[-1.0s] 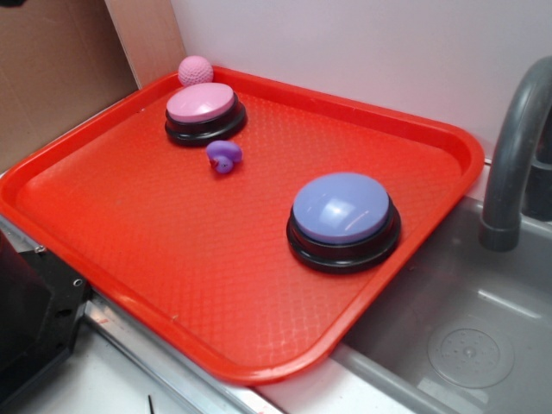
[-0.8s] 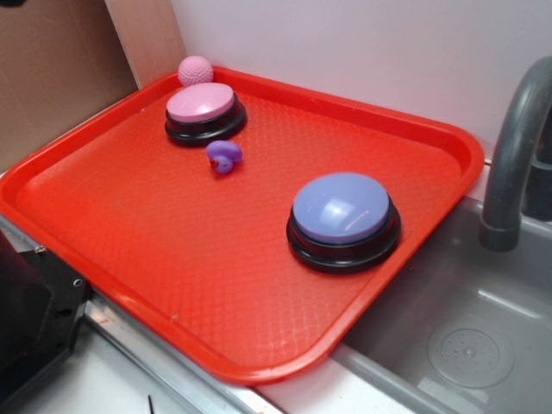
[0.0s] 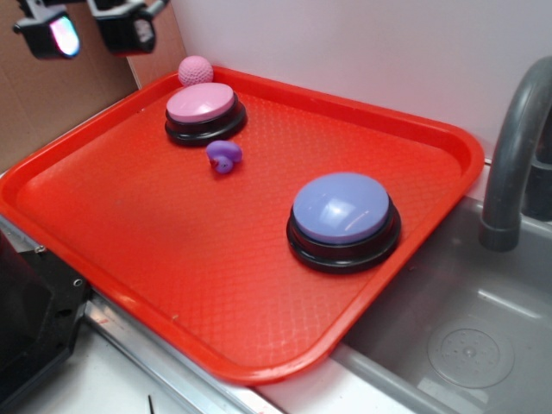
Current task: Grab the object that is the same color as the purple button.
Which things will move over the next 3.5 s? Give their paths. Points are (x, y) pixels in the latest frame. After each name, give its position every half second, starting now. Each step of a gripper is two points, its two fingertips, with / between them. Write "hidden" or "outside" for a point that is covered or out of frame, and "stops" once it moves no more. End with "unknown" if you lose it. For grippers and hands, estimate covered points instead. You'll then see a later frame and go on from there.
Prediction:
small purple rubber duck: (224, 155) (224, 155) (224, 155) (226, 152) (222, 151) (184, 132) (53, 44) hidden
robot's right gripper: (76, 57)/(138, 52) (153, 119)/(219, 105) (207, 159)/(270, 151) (205, 162)/(267, 157) (200, 161)/(253, 157) (189, 145)/(232, 142) (59, 53)/(105, 53) (145, 9)/(193, 14)

